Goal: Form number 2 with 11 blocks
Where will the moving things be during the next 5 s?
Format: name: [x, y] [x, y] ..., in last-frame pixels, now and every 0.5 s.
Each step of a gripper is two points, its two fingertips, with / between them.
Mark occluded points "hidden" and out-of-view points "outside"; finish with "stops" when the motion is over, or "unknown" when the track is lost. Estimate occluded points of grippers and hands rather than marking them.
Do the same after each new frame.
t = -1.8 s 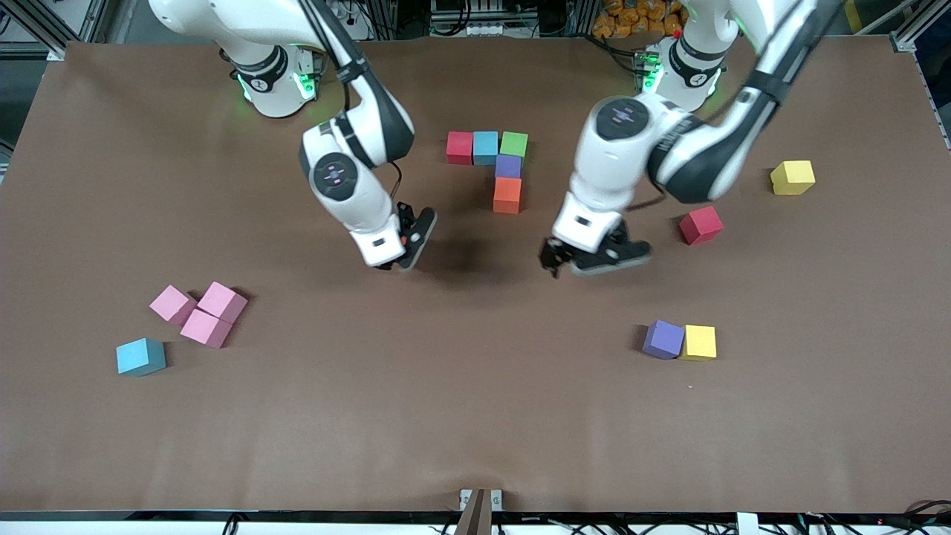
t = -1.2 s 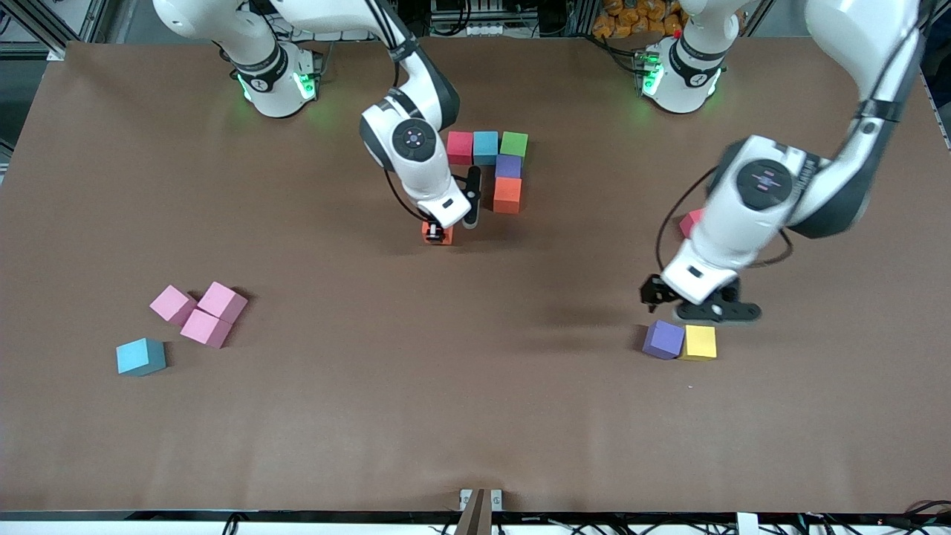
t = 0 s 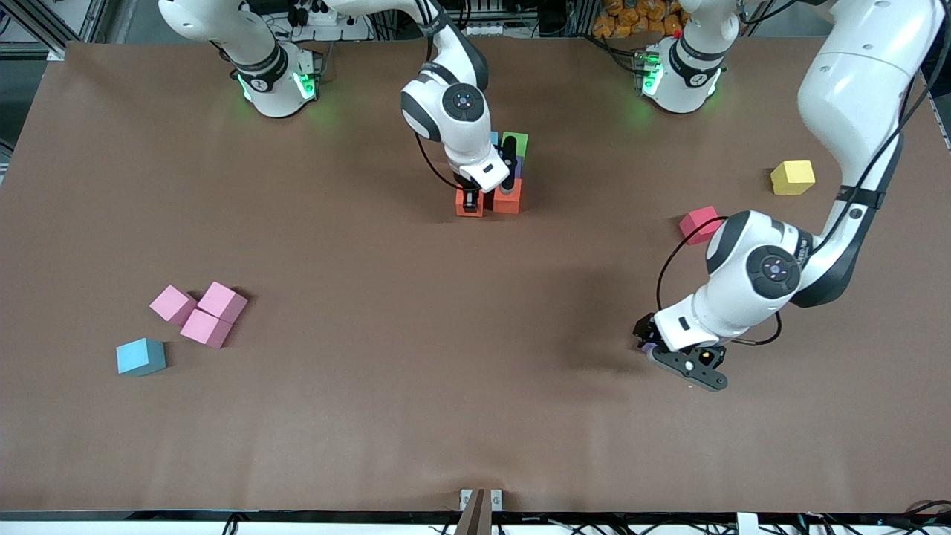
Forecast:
robot's left gripper: [642, 346]/[685, 366] [652, 356]/[693, 378] [642, 355]/[681, 376] [640, 355]/[679, 375] [641, 355]/[681, 374] [640, 354]/[679, 373] [637, 351]/[677, 368] [638, 345]/[677, 361] [638, 339]/[676, 354] [639, 334]/[677, 348] [641, 333]/[675, 345]
robot's right gripper: [472, 208]/[474, 188] [478, 208]/[480, 188] [482, 204]/[484, 185] [484, 204]/[486, 184] [483, 211]/[487, 179] [477, 204]/[483, 169] [417, 237]/[434, 200] [270, 306]/[305, 275] [193, 316]/[231, 294] [146, 321]/[182, 298] [143, 330]/[171, 297]

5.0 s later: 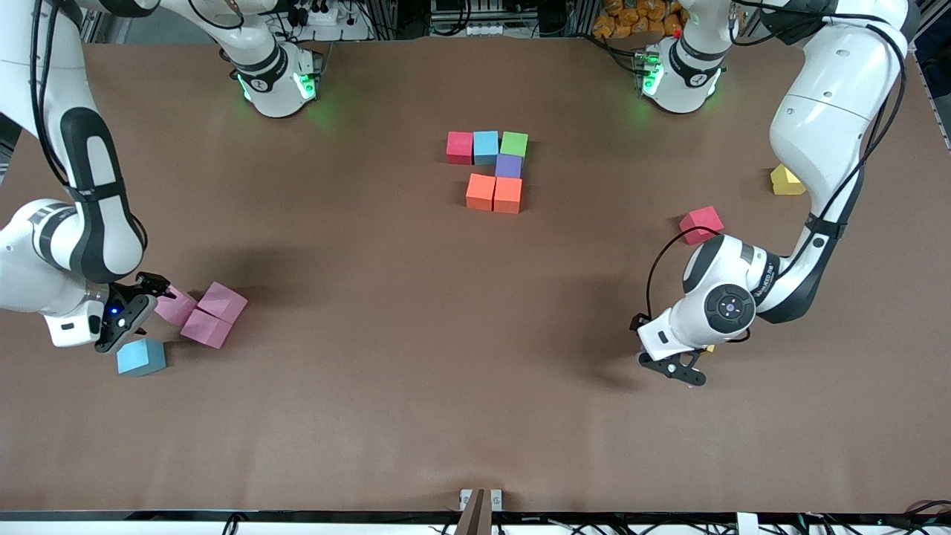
pink block: [174, 305] [176, 306] [180, 304] [182, 303] [183, 303] [186, 305] [193, 310] [209, 310] [232, 309] [255, 308] [273, 305]
robot's left gripper: [640, 333]/[675, 345] [646, 334]/[670, 342] [585, 307]/[611, 311] [499, 255]/[523, 247] [456, 208]/[475, 194] [428, 183]/[440, 164] [433, 194]/[439, 173] [434, 197]/[438, 176] [441, 201]/[445, 182] stops
robot's right gripper: [143, 329]/[171, 297] [154, 325]/[179, 292] [161, 321]/[185, 289] [172, 315]/[196, 285] [174, 315]/[196, 288] [177, 314]/[191, 295] [177, 320]/[196, 301] [206, 318]/[228, 302] [236, 316]/[260, 303] [241, 314]/[265, 302] [256, 310]/[281, 300]

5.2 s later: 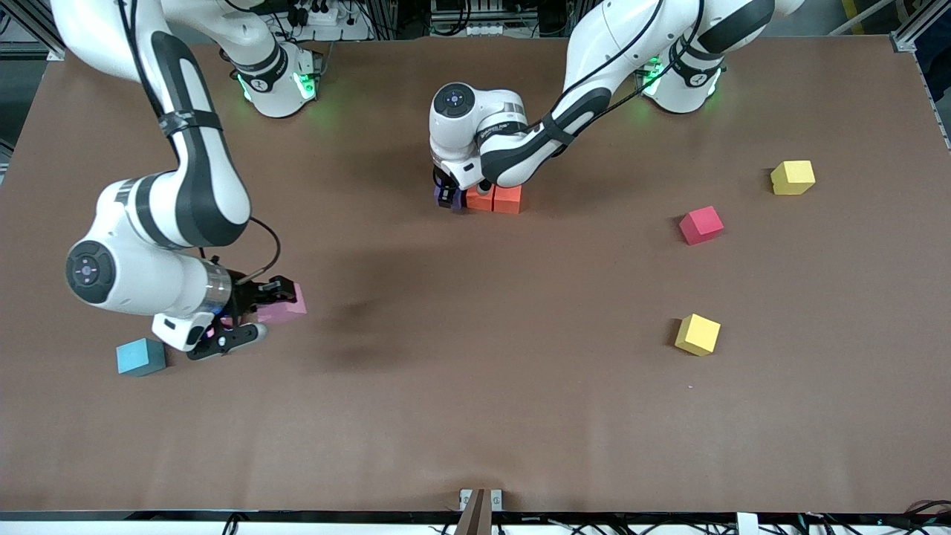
pink block: [282, 302] [301, 298] [335, 291] [368, 279] [392, 264] [398, 259] [398, 259] [399, 258] [416, 248] [434, 233] [442, 226]
robot's left gripper: [447, 202]/[451, 183] [451, 202]/[455, 183] [453, 202]/[457, 183] [455, 206]/[461, 176] [455, 209]/[461, 177] [458, 211]/[465, 179] [459, 207]/[465, 173] [468, 209]/[475, 173] [494, 232]/[509, 196] [509, 258]/[536, 227] [534, 281]/[571, 258]
robot's right gripper: [269, 307]/[294, 298] [287, 303]/[313, 295] [329, 292]/[355, 287] [348, 282]/[373, 279] [385, 257]/[409, 257] [385, 255]/[409, 255] [385, 255]/[409, 255] [388, 255]/[411, 255] [403, 244]/[427, 245] [426, 226]/[449, 229] [433, 219]/[455, 222]

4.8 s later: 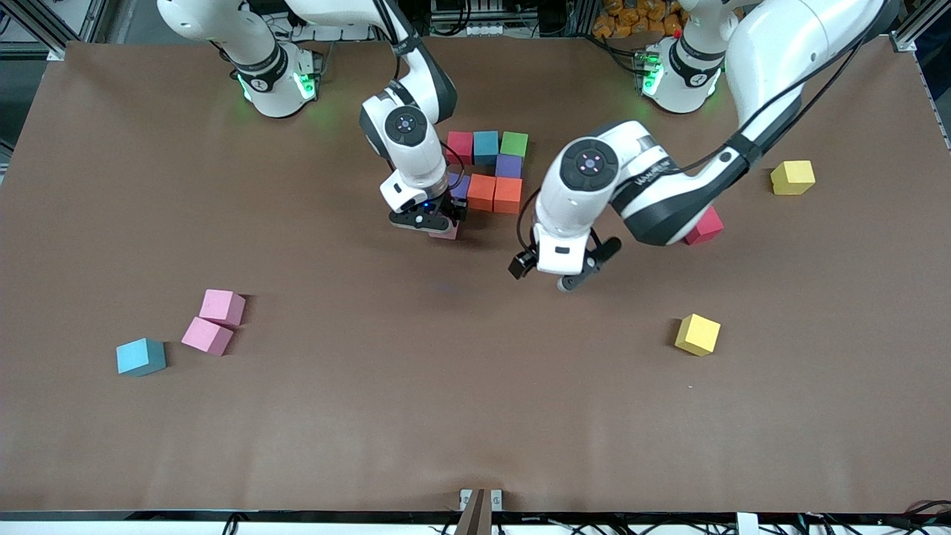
robot's left gripper: [522, 272]/[555, 245] [553, 289]/[595, 271] [584, 305]/[631, 301] [633, 319]/[682, 327] [677, 328]/[727, 339] [705, 326]/[754, 342] [704, 317]/[746, 336] [692, 316]/[733, 330] [687, 326]/[728, 338] stops
robot's right gripper: [432, 220]/[454, 223] [433, 219]/[456, 223] [437, 218]/[459, 222] [438, 218]/[460, 222] [437, 218]/[461, 222] [429, 219]/[465, 225] [419, 234]/[455, 242] [348, 266]/[388, 268] [261, 290]/[302, 289] [183, 292]/[224, 295] [180, 302]/[218, 307]

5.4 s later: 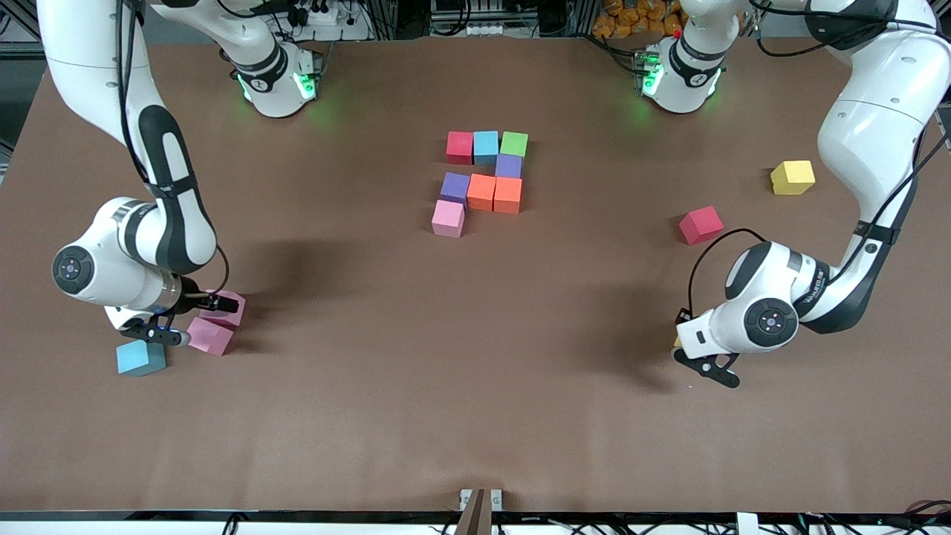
pink block: [223, 309] [224, 310] [226, 310] [240, 307] [263, 306] [268, 309] stops
yellow block: [691, 337] [636, 326] [572, 310] [508, 284] [471, 263] [457, 252] [452, 248] stops
robot's left gripper: [687, 327]/[712, 338] [645, 327]/[668, 337] [548, 303]/[572, 309] [488, 277]/[512, 278] [454, 260]/[477, 260] [443, 246]/[466, 247] [439, 243]/[462, 245] [438, 241]/[460, 242] [438, 241]/[461, 242] [435, 243]/[458, 245] [429, 243]/[466, 245]
robot's right gripper: [198, 302]/[234, 308] [204, 301]/[239, 307] [213, 304]/[235, 306] [226, 301]/[247, 302] [258, 299]/[280, 300] stops

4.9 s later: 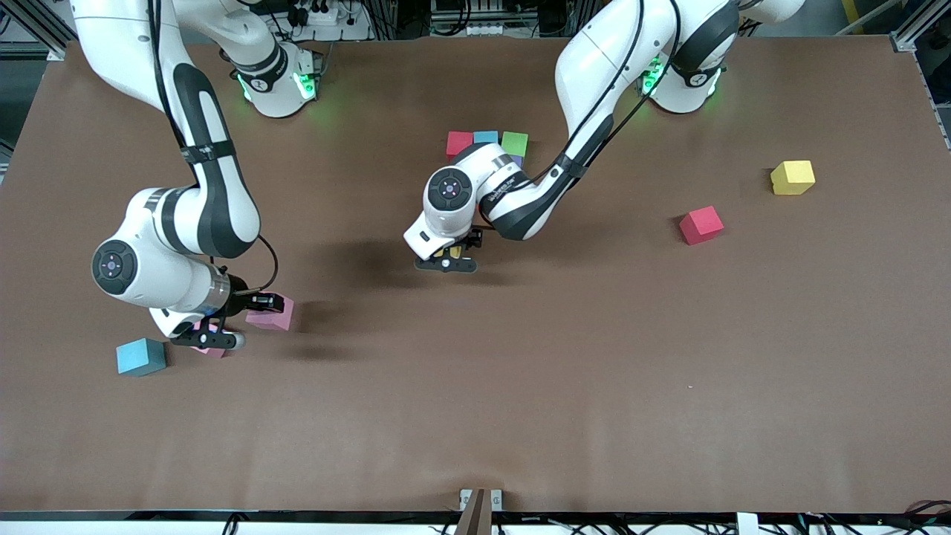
pink block: [270, 312] [269, 312] [274, 311] [322, 303] [393, 283] [448, 261] [478, 255] [484, 251] [479, 249] stops
robot's left gripper: [431, 243]/[463, 245] [422, 244]/[460, 246] [451, 257]/[494, 250] [558, 278]/[603, 266] [641, 269]/[685, 257] [672, 257]/[713, 244] [698, 241]/[737, 228] [693, 232]/[730, 220] [691, 230]/[728, 219] [688, 229]/[725, 218] [690, 232]/[717, 224]
robot's right gripper: [259, 306]/[281, 308] [258, 307]/[281, 308] [259, 308]/[282, 309] [306, 299]/[329, 296] [381, 277]/[402, 265] [435, 264]/[448, 243] [470, 262]/[478, 241] [485, 254]/[486, 233] [475, 255]/[476, 234] stops

